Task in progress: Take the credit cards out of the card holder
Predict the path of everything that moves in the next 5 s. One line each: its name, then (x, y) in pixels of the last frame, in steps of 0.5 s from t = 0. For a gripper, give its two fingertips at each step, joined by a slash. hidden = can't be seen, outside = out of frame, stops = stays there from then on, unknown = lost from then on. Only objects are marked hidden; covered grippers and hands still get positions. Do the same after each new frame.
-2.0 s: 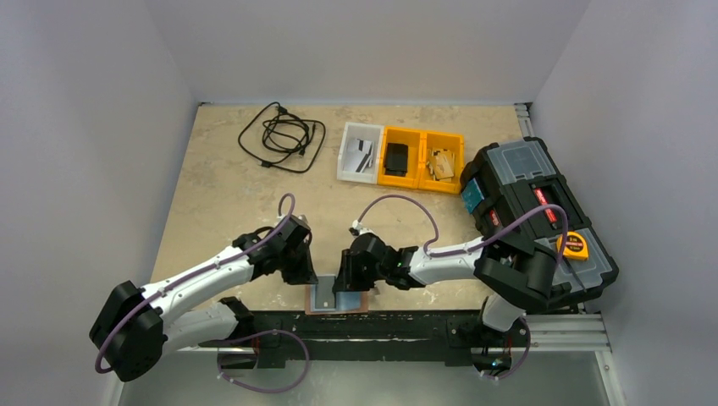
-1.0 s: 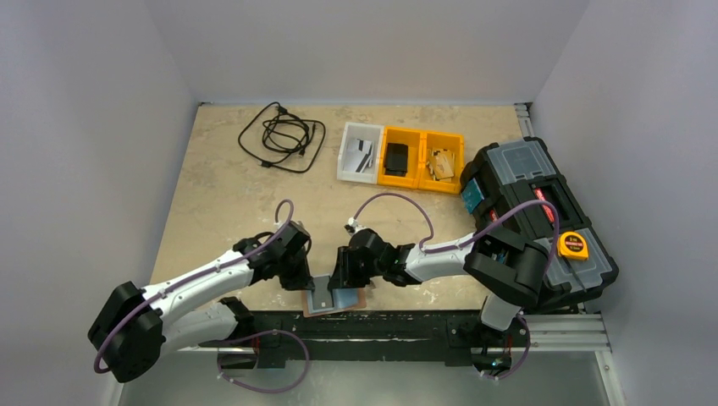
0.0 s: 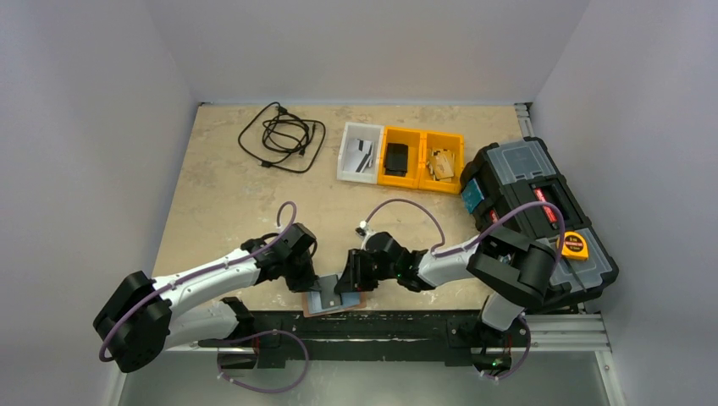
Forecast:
black credit card: (330, 292) (330, 292) (331, 291) (336, 290) (340, 288) (352, 283) (364, 249) (384, 201) (396, 166) (397, 156) (396, 158)
robot's left gripper: (318, 288)/(319, 287) (318, 288)/(319, 287) (318, 288)/(319, 287) (318, 288)/(319, 287) (318, 288)/(319, 287) (317, 287)/(318, 287) (309, 262)/(326, 259) (287, 266)/(318, 262) (282, 267)/(313, 263) stops
robot's right gripper: (335, 288)/(341, 289) (337, 292)/(341, 293) (339, 292)/(340, 292) (346, 290)/(349, 291) (341, 290)/(342, 291) (355, 284)/(356, 284) (355, 257)/(356, 257) (402, 180)/(404, 180) (410, 146)/(411, 146) (396, 149)/(403, 150) (395, 145)/(410, 148)

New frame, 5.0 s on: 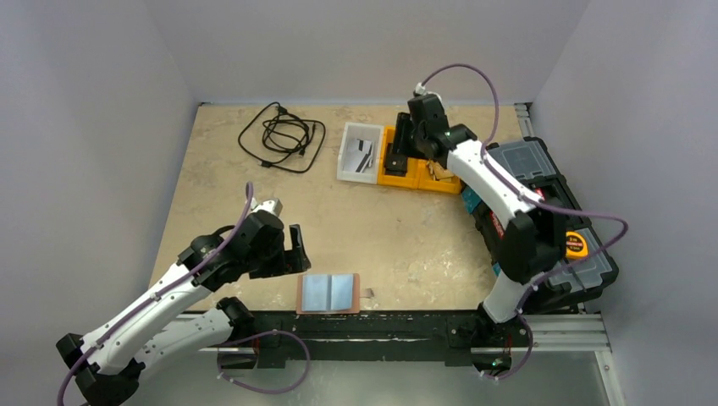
brown card holder with blue sleeves: (328, 293) (328, 293) (328, 293) (328, 293) (329, 292) (330, 288) (331, 286) (331, 286) (332, 286) (337, 287) (344, 289)
robot's left gripper: (277, 268)/(309, 264) (271, 280)/(301, 271) (269, 286)/(295, 273) (270, 285)/(296, 273) (284, 286)/(301, 278) (304, 286)/(309, 285) (310, 285)/(315, 284) (314, 284)/(317, 283) (316, 283)/(317, 283) (328, 279)/(329, 279) (342, 284)/(346, 284)
robot's right gripper: (392, 150)/(407, 152) (332, 261)/(348, 257) (316, 301)/(333, 295) (314, 301)/(332, 294) (327, 292)/(331, 291) (329, 286)/(332, 285) (329, 286)/(332, 286) (329, 286)/(332, 285) (331, 281)/(343, 278) (340, 272)/(353, 270) (359, 275)/(372, 273)

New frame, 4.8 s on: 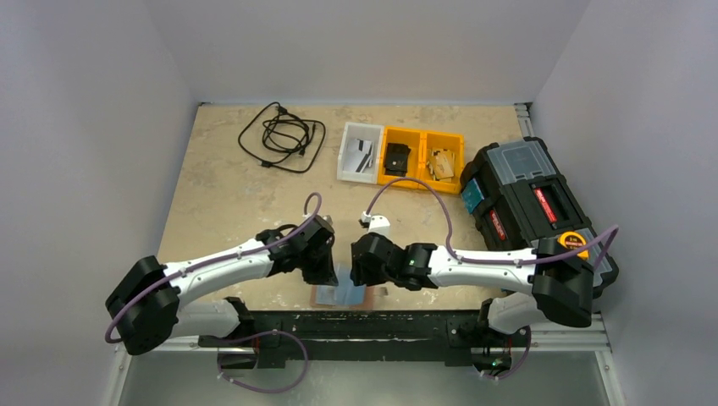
robot's left gripper: (336, 282)/(338, 282) (354, 285)/(361, 285) (366, 286)/(380, 285) (364, 283)/(385, 281) (323, 271)/(338, 267) (321, 275)/(324, 275) (323, 276)/(325, 276) (320, 283)/(321, 283) (325, 285)/(326, 285) stops
robot's right gripper: (352, 274)/(365, 272) (365, 272)/(378, 271) (379, 272)/(392, 272) (382, 267)/(394, 268) (351, 279)/(362, 279) (339, 281)/(349, 281) (338, 282)/(347, 283) (333, 282)/(342, 282) (333, 282)/(341, 283) (341, 282)/(349, 283) (343, 286)/(347, 287)

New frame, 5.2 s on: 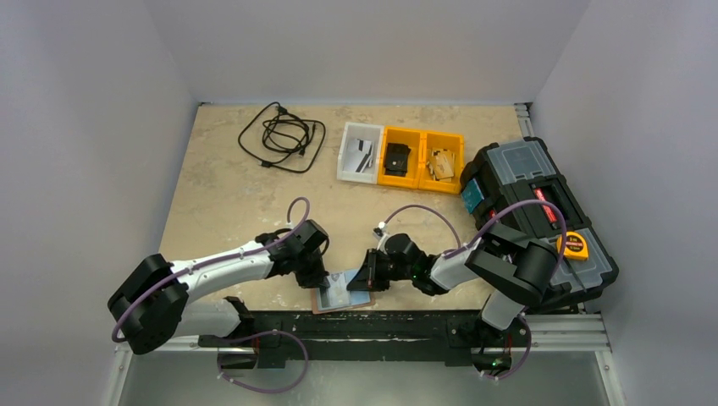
silver credit card: (337, 290) (341, 289) (345, 288) (350, 287) (361, 281) (367, 242) (371, 175) (364, 151) stops
robot's left gripper: (327, 284)/(328, 284) (326, 284)/(327, 284) (326, 285)/(327, 284) (326, 284)/(327, 284) (324, 283)/(326, 283) (308, 264)/(333, 257) (288, 269)/(318, 261) (284, 271)/(315, 264) (284, 272)/(315, 265) (283, 272)/(314, 264) (271, 272)/(304, 263)
robot's right gripper: (347, 286)/(348, 287) (353, 284)/(353, 284) (346, 281)/(350, 283) (354, 280)/(355, 280) (366, 276)/(367, 277) (368, 255)/(369, 255) (376, 174)/(377, 174) (369, 143)/(370, 144) (361, 145)/(367, 148) (361, 145)/(374, 149) (350, 242)/(365, 242)

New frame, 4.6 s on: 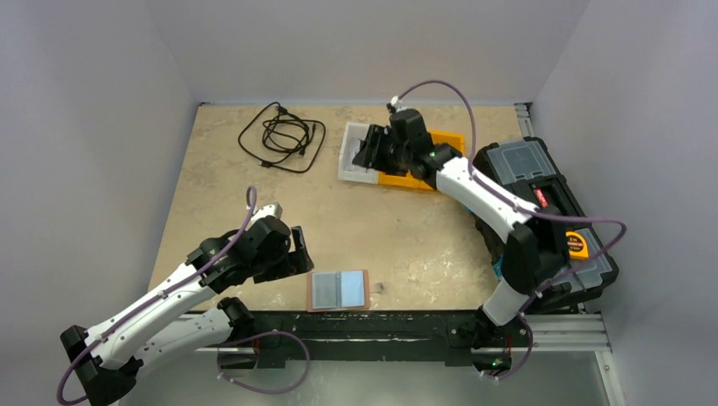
robot's left gripper: (280, 272)/(312, 265) (270, 271)/(303, 262) (269, 275)/(301, 263) (276, 277)/(306, 265) (294, 282)/(313, 274) (313, 288)/(325, 286) (318, 291)/(326, 289) (322, 290)/(323, 290) (323, 289)/(327, 289) (342, 285)/(353, 283) (344, 282)/(358, 279)
robot's right gripper: (355, 162)/(368, 165) (343, 258)/(358, 257) (324, 288)/(339, 284) (327, 290)/(337, 287) (333, 290)/(336, 289) (332, 290)/(334, 290) (332, 290)/(334, 290) (332, 291)/(339, 290) (338, 277)/(353, 275) (358, 272)/(374, 271) (362, 273)/(378, 273)

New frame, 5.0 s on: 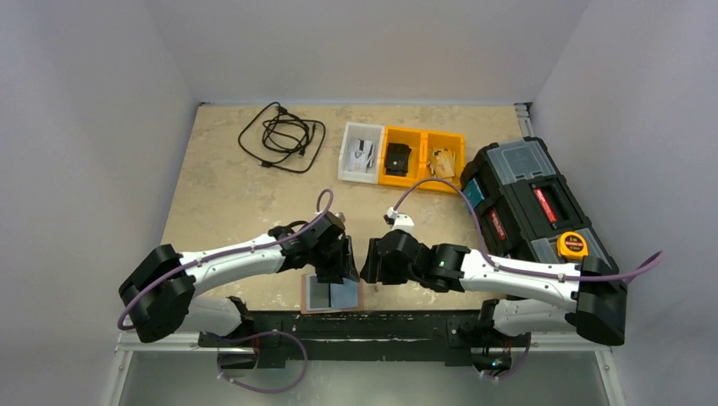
dark grey credit card: (320, 293) (320, 293) (320, 293) (320, 293) (322, 293) (324, 293) (325, 293) (326, 292) (330, 291) stops
robot's left gripper: (343, 281)/(358, 278) (331, 278)/(347, 276) (309, 269)/(322, 265) (306, 281)/(308, 280) (311, 285)/(311, 285) stops
robot's right gripper: (362, 273)/(378, 273) (345, 280)/(359, 278) (322, 286)/(334, 284) (325, 288)/(335, 287) (327, 290)/(336, 290) (325, 289)/(333, 290) (331, 292)/(334, 293) (335, 294)/(336, 294) (339, 292)/(340, 293) (345, 291)/(346, 291) (345, 289)/(348, 291)

